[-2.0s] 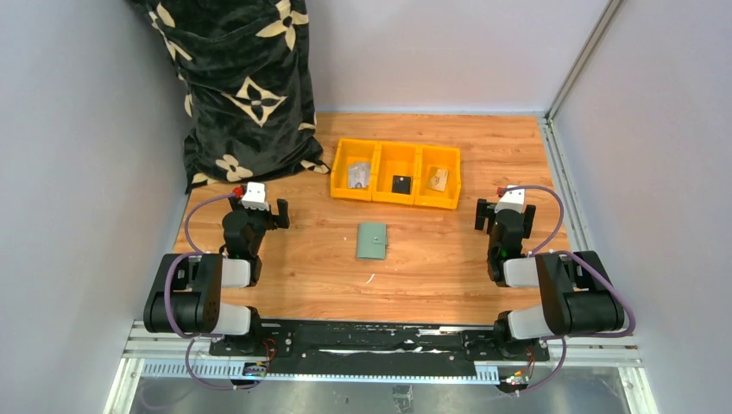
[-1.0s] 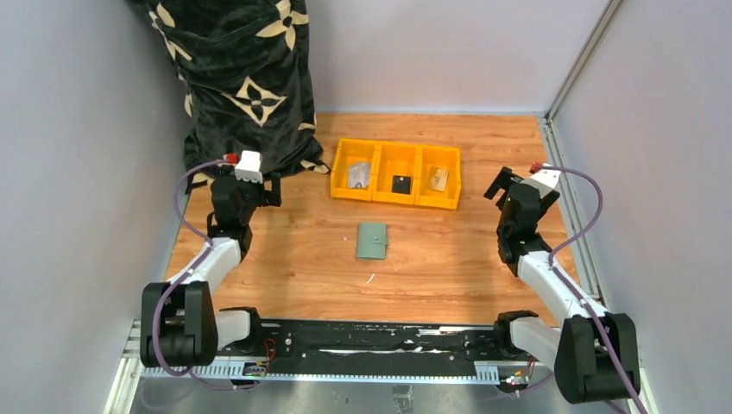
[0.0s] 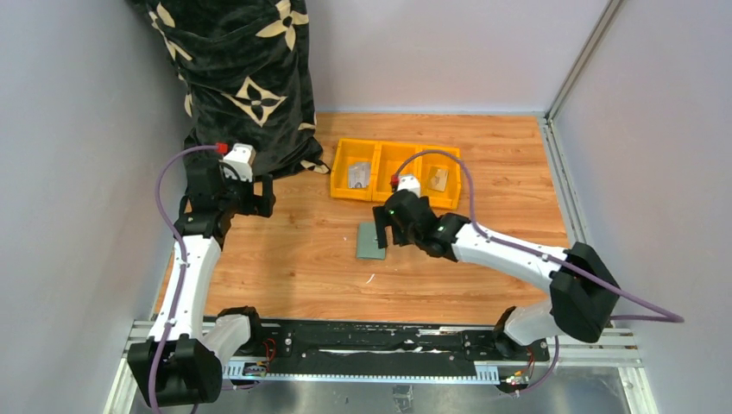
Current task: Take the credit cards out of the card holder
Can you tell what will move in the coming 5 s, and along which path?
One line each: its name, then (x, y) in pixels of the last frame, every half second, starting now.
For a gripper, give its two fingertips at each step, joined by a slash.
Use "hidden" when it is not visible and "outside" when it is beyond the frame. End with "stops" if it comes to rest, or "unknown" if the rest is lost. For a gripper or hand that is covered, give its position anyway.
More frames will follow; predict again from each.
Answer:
green card holder: (372, 240) (372, 240) (372, 240) (372, 240) (371, 240) (371, 239) (362, 234) (344, 224) (323, 212) (316, 213) (317, 217)
robot's left gripper: (243, 190)/(275, 196) (247, 197)/(279, 205) (251, 196)/(282, 206) (253, 195)/(283, 206) (253, 195)/(284, 207) (253, 193)/(283, 204) (260, 199)/(290, 205) (281, 213)/(304, 210) (300, 212)/(320, 209) (310, 210)/(312, 210) (309, 210)/(311, 211)
robot's right gripper: (380, 234)/(411, 227) (366, 256)/(395, 245) (353, 249)/(381, 239) (355, 248)/(383, 238) (357, 246)/(385, 238) (357, 245)/(379, 239) (355, 246)/(374, 239) (340, 234)/(359, 227) (313, 226)/(332, 216) (303, 230)/(327, 216) (325, 228)/(337, 216)

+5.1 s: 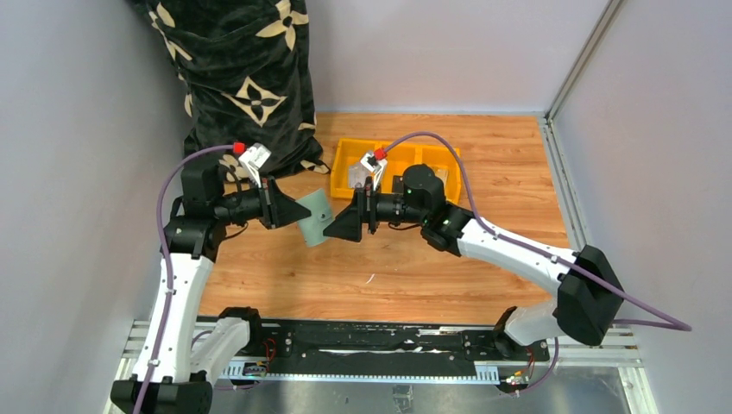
green card holder: (317, 217) (318, 213) (318, 221) (318, 229) (315, 231) (303, 216) (290, 205) (288, 206) (290, 208) stops
robot's left gripper: (309, 211)/(310, 212) (309, 208)/(310, 208) (303, 207)/(313, 218) (302, 214)/(313, 231) (308, 225)/(311, 230) (292, 207)/(294, 209) (281, 202)/(283, 203) (280, 203)/(283, 203) stops
robot's right gripper: (324, 232)/(334, 220) (321, 234)/(322, 227) (326, 241)/(326, 239) (325, 244)/(325, 242) (327, 249)/(327, 246) (329, 214)/(349, 199) (296, 208)/(320, 201) (282, 206)/(305, 200) (290, 202)/(300, 200) (299, 200)/(301, 199) (318, 195)/(318, 195)

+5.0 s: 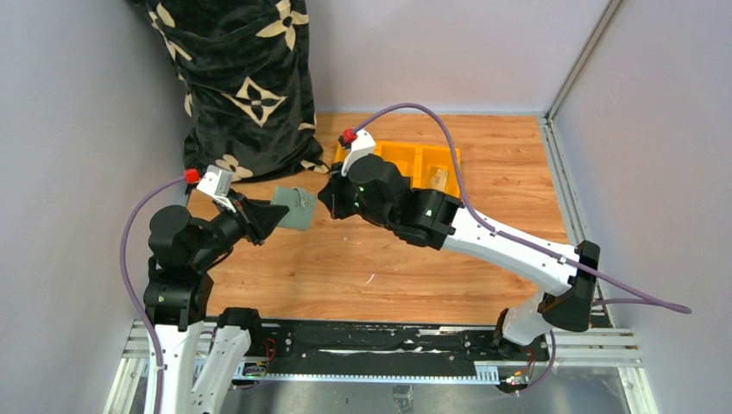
green card holder: (294, 208) (295, 209) (308, 213) (311, 215) (315, 228) (315, 234) (320, 233) (331, 234) (326, 255) (307, 262) (304, 254)
robot's left gripper: (285, 205)/(288, 206) (287, 206)/(289, 207) (297, 210)/(299, 211) (300, 215)/(301, 217) (303, 227)/(303, 229) (303, 230)/(304, 232) (302, 231)/(304, 238) (297, 227)/(306, 252) (289, 224)/(306, 254) (302, 243)/(308, 267) (303, 250)/(303, 250)
robot's right gripper: (319, 194)/(319, 194) (324, 222)/(341, 206) (320, 239)/(333, 210) (316, 235)/(328, 204) (325, 223)/(331, 197) (317, 217)/(320, 202) (322, 202)/(322, 201) (323, 207)/(323, 206) (319, 222)/(319, 222) (293, 226)/(293, 225) (304, 240)/(301, 217)

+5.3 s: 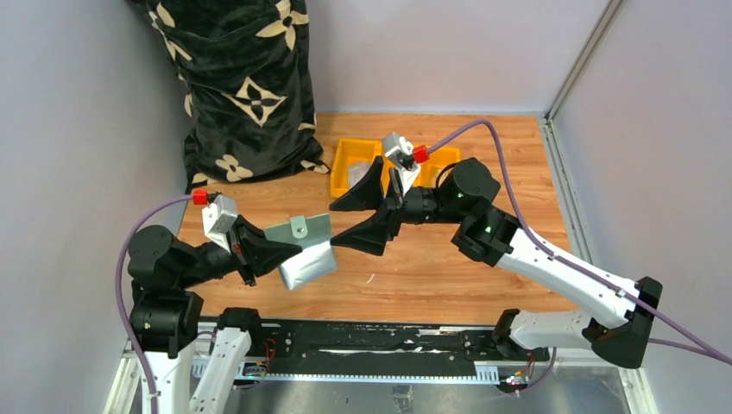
robot's left gripper: (302, 247)/(302, 247) (301, 242)/(301, 242) (300, 240)/(300, 240) (300, 240)/(300, 240) (300, 240)/(300, 240) (300, 238)/(300, 238) (301, 238)/(301, 238) (291, 218)/(299, 245) (289, 229)/(300, 263) (290, 230)/(297, 242) (295, 231)/(295, 231)
robot's right gripper: (330, 239)/(329, 207) (348, 251)/(347, 219) (344, 263)/(339, 235) (345, 274)/(337, 243) (334, 266)/(329, 238) (318, 242)/(317, 215) (313, 237)/(310, 227) (319, 232)/(319, 231) (322, 231)/(322, 230) (317, 236)/(317, 235) (321, 249)/(319, 236)

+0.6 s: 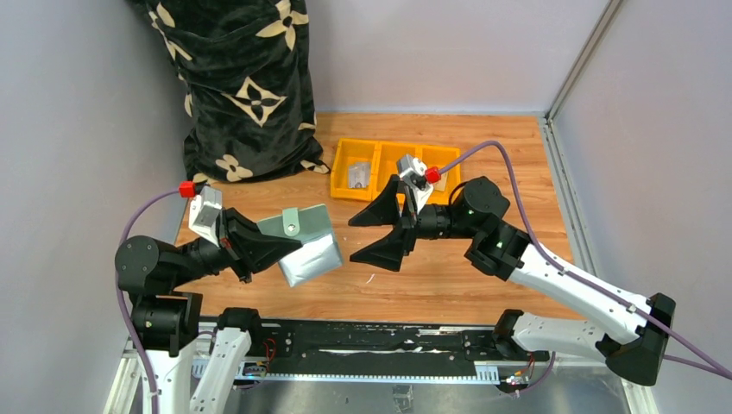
robot's left gripper: (301, 241)/(301, 241) (300, 240)/(300, 240) (300, 240)/(300, 240) (300, 240)/(300, 240) (300, 238)/(300, 238) (301, 238)/(301, 238) (290, 219)/(299, 248) (289, 231)/(300, 265) (293, 230)/(297, 237) (295, 230)/(295, 230) (295, 222)/(295, 222)
robot's right gripper: (350, 255)/(348, 223) (343, 265)/(338, 237) (345, 273)/(336, 243) (331, 261)/(327, 233) (315, 242)/(313, 217) (312, 235)/(311, 230) (321, 230)/(321, 229) (322, 229)/(322, 229) (315, 236)/(315, 236) (326, 255)/(323, 242) (341, 263)/(339, 252)

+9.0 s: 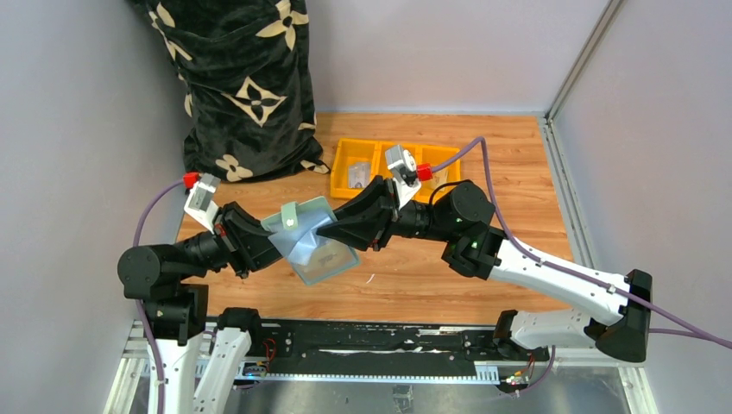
robot's left gripper: (302, 241)/(302, 241) (289, 221)/(300, 251) (284, 231)/(300, 265) (287, 227)/(294, 240) (288, 228)/(288, 228) (290, 224)/(290, 224) (289, 225)/(289, 225) (292, 232)/(292, 232) (295, 240)/(295, 240) (295, 232)/(300, 251) (296, 235)/(296, 235)
robot's right gripper: (317, 229)/(317, 222) (322, 225)/(322, 224) (323, 223)/(324, 222) (313, 227)/(313, 226) (320, 242)/(320, 224) (336, 264)/(334, 248) (330, 250)/(330, 248) (322, 245)/(324, 231) (321, 239)/(322, 222) (312, 231)/(312, 230) (316, 243)/(316, 236)

